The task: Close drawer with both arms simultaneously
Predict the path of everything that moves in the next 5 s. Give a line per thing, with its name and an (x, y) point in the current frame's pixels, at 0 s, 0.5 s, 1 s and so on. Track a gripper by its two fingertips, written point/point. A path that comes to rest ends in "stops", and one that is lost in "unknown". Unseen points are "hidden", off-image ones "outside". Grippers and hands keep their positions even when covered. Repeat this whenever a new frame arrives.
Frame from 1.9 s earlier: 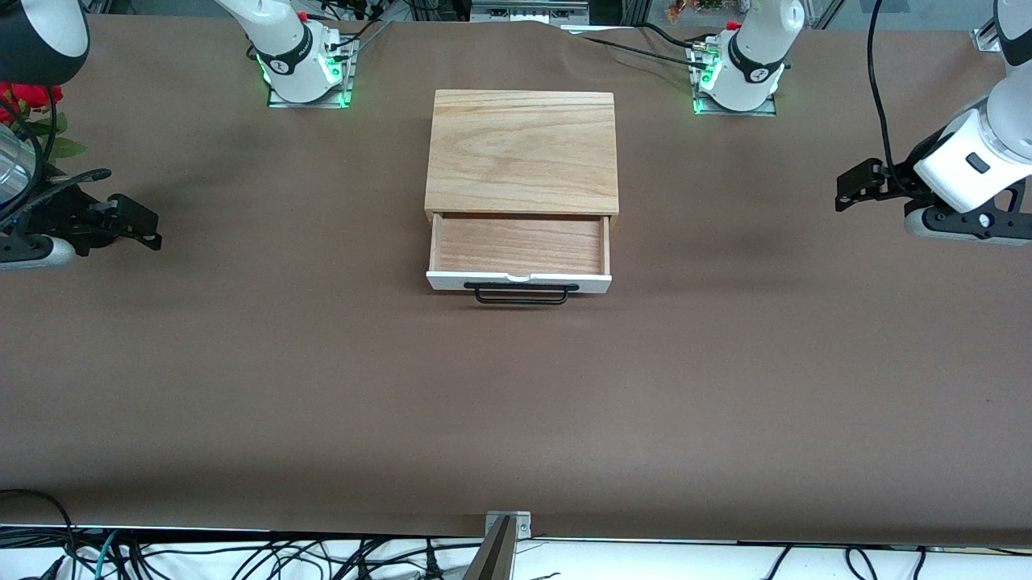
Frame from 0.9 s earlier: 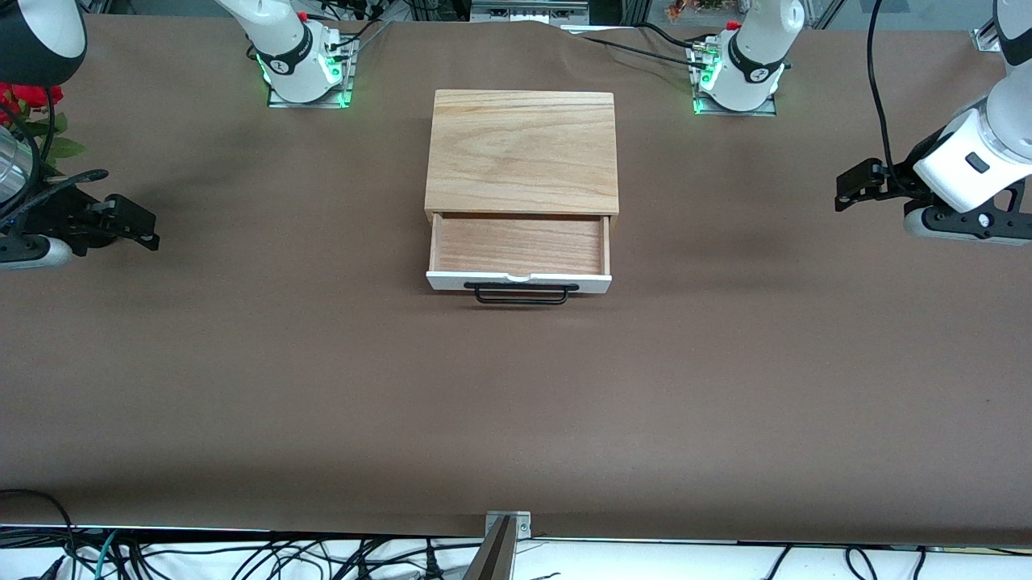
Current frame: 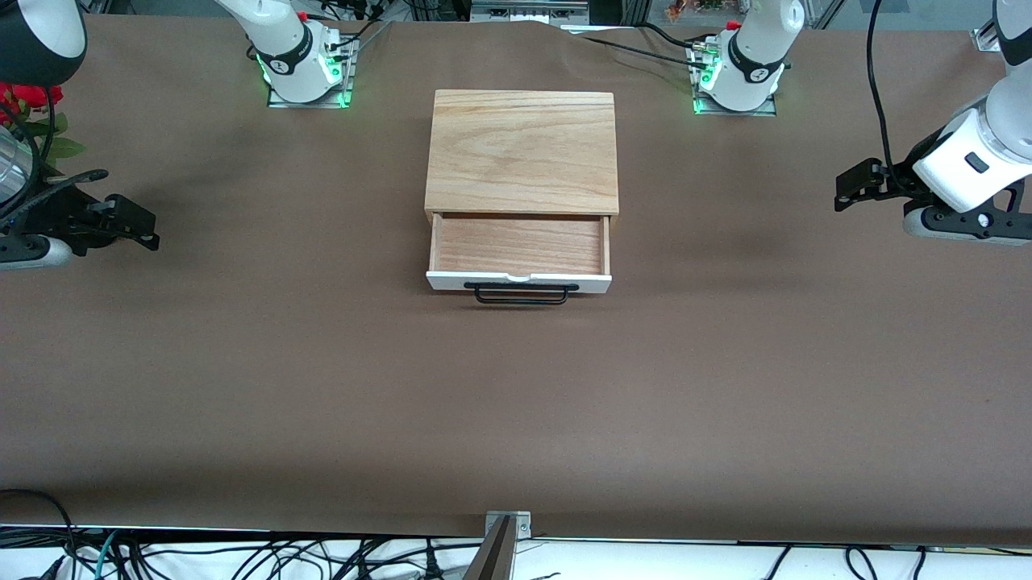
robot's left gripper: (837, 205)/(901, 211) (837, 205)/(901, 211) (837, 205)/(901, 211) (837, 205)/(901, 211) (836, 205)/(900, 211) (758, 239)/(814, 253) (650, 291)/(697, 309) (592, 309)/(633, 323) (571, 298)/(610, 312) (567, 290)/(605, 304) (565, 287)/(603, 301)
robot's right gripper: (90, 251)/(155, 246) (90, 251)/(155, 246) (90, 251)/(155, 246) (98, 255)/(162, 250) (152, 273)/(212, 264) (203, 301)/(258, 290) (291, 314)/(334, 305) (361, 320)/(402, 308) (389, 321)/(429, 309) (424, 312)/(463, 298) (428, 309)/(467, 295)

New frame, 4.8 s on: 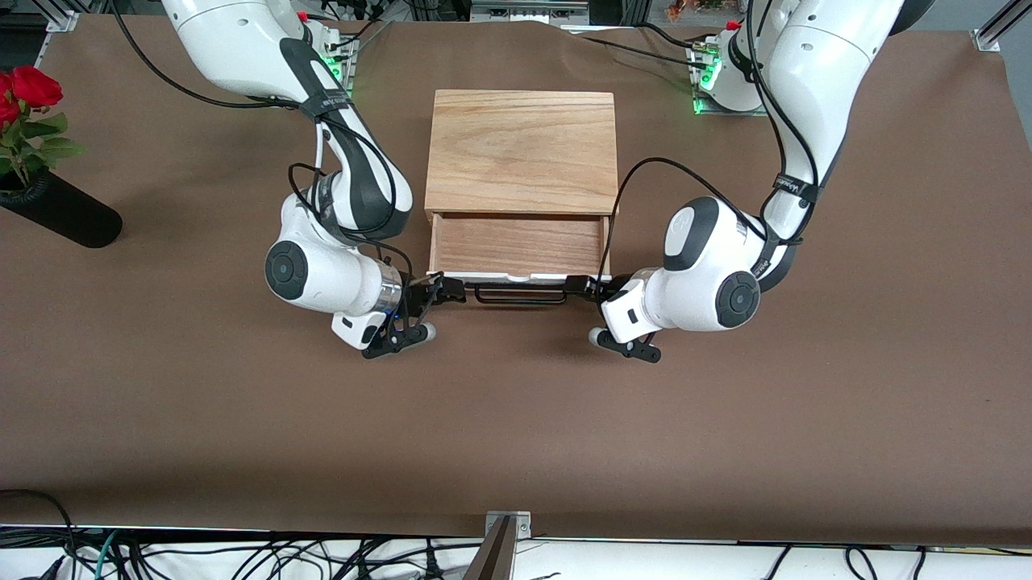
white-fronted wooden drawer: (519, 230) (519, 230) (519, 225) (519, 218) (521, 204) (521, 196) (521, 188) (521, 180) stops
robot's left gripper: (565, 288)/(603, 302) (565, 287)/(603, 301) (564, 285)/(602, 298) (565, 274)/(603, 287) (568, 259)/(605, 273) (570, 250)/(607, 264) (572, 242)/(609, 254) (574, 236)/(611, 247) (575, 231)/(613, 242) stops
robot's right gripper: (423, 312)/(462, 298) (434, 305)/(473, 291) (432, 300)/(471, 286) (437, 290)/(476, 276) (446, 275)/(484, 260) (444, 266)/(482, 251) (441, 256)/(479, 242) (439, 249)/(477, 235) (436, 242)/(475, 228) (437, 232)/(476, 220) (437, 231)/(476, 220)

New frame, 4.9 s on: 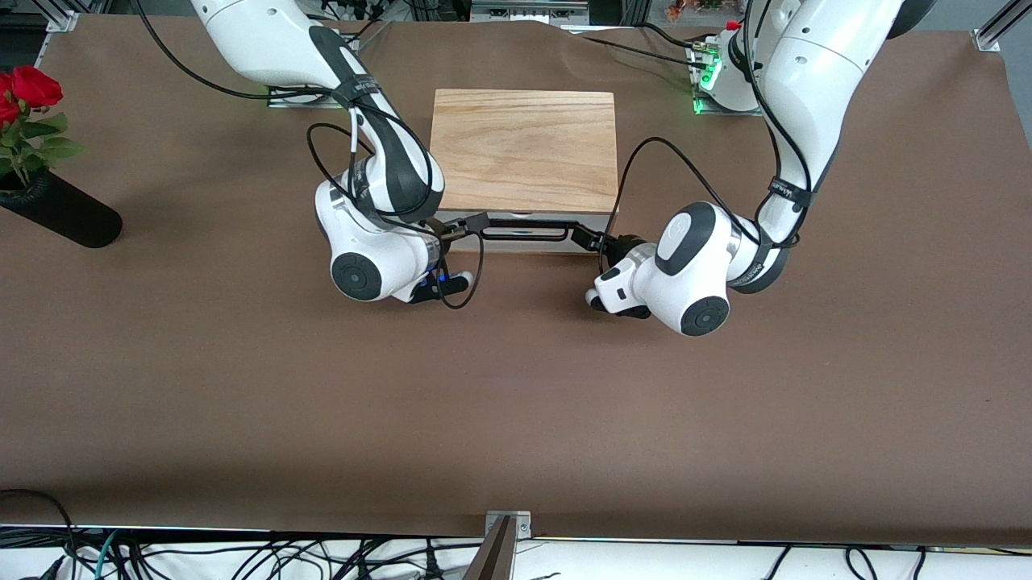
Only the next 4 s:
robot's left gripper: (578, 227)/(616, 237) (581, 229)/(618, 239) (596, 247)/(635, 257) (655, 270)/(703, 285) (748, 272)/(810, 285) (808, 211)/(874, 218) (816, 191)/(881, 195) (818, 181)/(882, 185) (818, 178)/(882, 181)
robot's right gripper: (437, 231)/(476, 220) (437, 231)/(476, 220) (437, 236)/(477, 223) (408, 277)/(450, 267) (323, 324)/(372, 316) (219, 347)/(272, 348) (108, 332)/(163, 339) (18, 293)/(83, 298) (48, 273)/(111, 274)

